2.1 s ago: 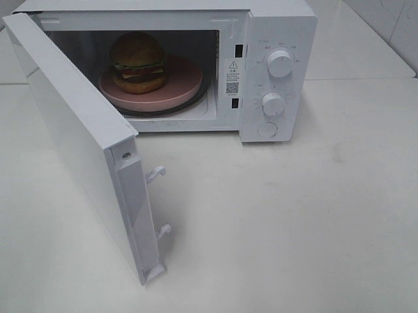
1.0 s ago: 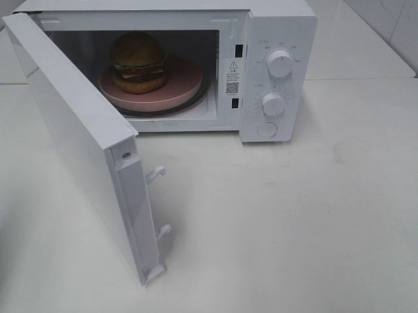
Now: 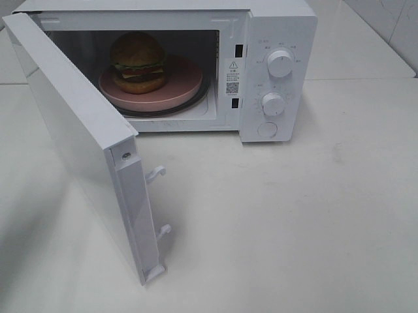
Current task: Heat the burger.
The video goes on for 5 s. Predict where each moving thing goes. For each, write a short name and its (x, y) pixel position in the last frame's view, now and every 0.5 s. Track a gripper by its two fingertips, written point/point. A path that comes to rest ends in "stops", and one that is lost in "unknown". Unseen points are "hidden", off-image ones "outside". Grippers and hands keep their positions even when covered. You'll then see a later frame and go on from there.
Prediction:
white microwave door: (82, 136) (94, 131) (119, 112) (135, 91) (137, 85) (138, 82) stops
left gripper: outside (65, 109)/(69, 114) (90, 94)/(94, 99) (126, 70)/(130, 74) (155, 63)/(159, 66) (178, 64)/(183, 67) (207, 80)/(212, 85) (241, 107)/(248, 115) (180, 125)/(187, 151) outside outside

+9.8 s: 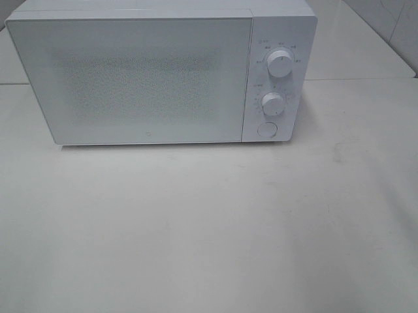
right gripper: outside (386, 89)/(417, 86) (357, 104)/(402, 108) (316, 113)/(358, 119) (281, 110)/(320, 113) (262, 109)/(299, 111) (253, 103)/(289, 104) (253, 100)/(287, 102) (253, 102)/(287, 104) (253, 101)/(287, 102) (261, 102)/(283, 103)

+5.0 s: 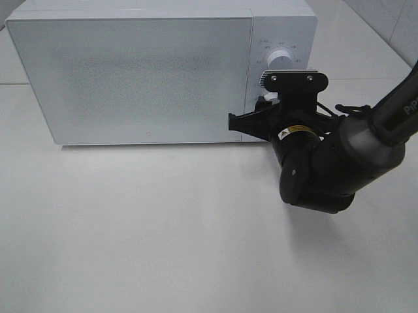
right gripper: (262, 102)/(283, 103) (264, 98)/(282, 108) (271, 94)/(275, 112) (274, 94)/(270, 113) (277, 93)/(267, 113) (278, 94)/(265, 113) (275, 95)/(265, 116) (266, 99)/(265, 127) (257, 102)/(264, 139) (257, 127)/(269, 142) (262, 161)/(277, 140)

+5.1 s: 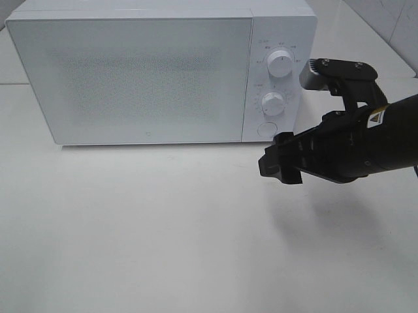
right gripper: (263, 166)/(278, 140) (333, 179)/(341, 179) outside outside outside outside outside (397, 99)/(402, 96) (373, 108)/(378, 105) (343, 118)/(348, 115) (312, 129)/(318, 127)

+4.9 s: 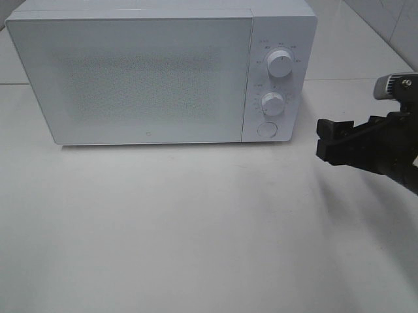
right gripper: (319, 127)/(324, 124) (287, 141)/(292, 141) (280, 141)/(285, 142) (290, 136)/(294, 138) (297, 145)/(298, 151) (285, 144)/(286, 150) (272, 138)/(273, 144) (267, 134)/(268, 139) (266, 131)/(267, 136) (266, 129)/(267, 134) (266, 127)/(267, 132)

